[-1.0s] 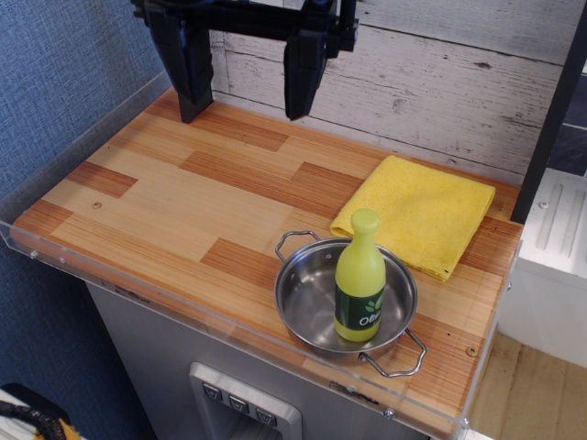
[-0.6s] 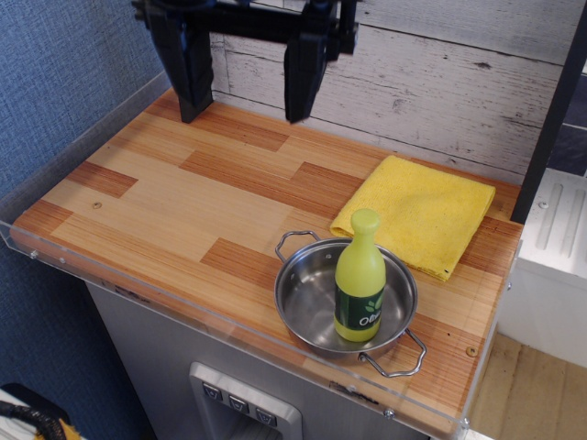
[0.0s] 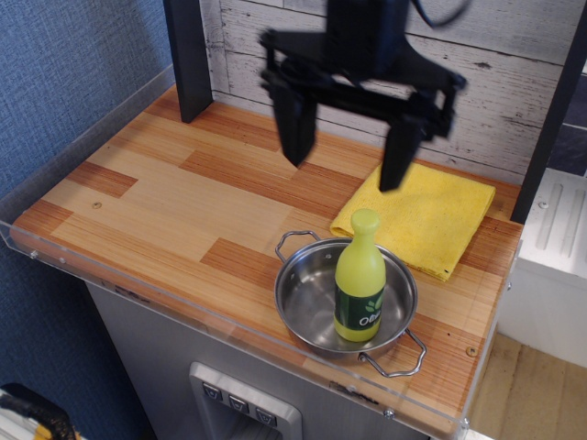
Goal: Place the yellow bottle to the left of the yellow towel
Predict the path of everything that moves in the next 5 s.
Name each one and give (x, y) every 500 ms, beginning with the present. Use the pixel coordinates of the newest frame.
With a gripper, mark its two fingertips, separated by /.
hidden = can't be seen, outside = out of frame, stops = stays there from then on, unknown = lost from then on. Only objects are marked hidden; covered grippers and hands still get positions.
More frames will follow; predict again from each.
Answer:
yellow olive oil bottle: (360, 280) (360, 280) (360, 280) (358, 275) (345, 218) (295, 155) (249, 104) (241, 111) (245, 122) (249, 123) (249, 126)
black gripper: (296, 166)/(387, 191) (320, 204)/(397, 231) (325, 231)/(387, 255) (339, 231)/(375, 242) (324, 170)/(365, 178) (273, 110)/(311, 115) (227, 61)/(261, 63) (221, 73)/(252, 74) (226, 84)/(254, 85) (223, 85)/(264, 86) (214, 85)/(276, 88)

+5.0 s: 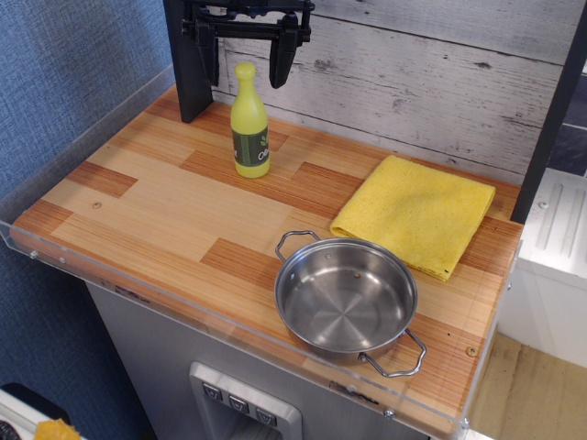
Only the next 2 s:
black gripper: (214, 85)/(276, 88) (204, 55)/(273, 57) (190, 27)/(267, 29) (123, 65)/(213, 67) (6, 131)/(106, 124)

